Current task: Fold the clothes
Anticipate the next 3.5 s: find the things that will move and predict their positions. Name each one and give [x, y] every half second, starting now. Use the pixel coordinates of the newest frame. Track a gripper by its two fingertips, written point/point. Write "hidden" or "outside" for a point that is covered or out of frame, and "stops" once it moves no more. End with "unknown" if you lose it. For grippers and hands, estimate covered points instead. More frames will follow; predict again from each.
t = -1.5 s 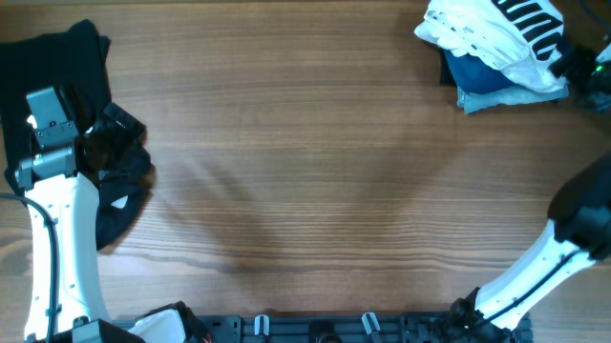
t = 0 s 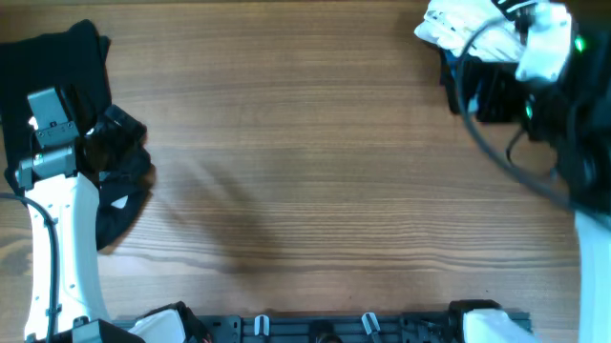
robot's left gripper: [99, 165]/[131, 126] [100, 165]/[132, 126] [100, 165]/[132, 126] [100, 165]/[132, 126] [97, 161]/[129, 122] [142, 183]/[178, 163] [149, 191]/[190, 180] [145, 188]/[188, 179]
robot's right gripper: [443, 65]/[501, 64] [417, 169]/[468, 156] [414, 183]/[464, 170] stops

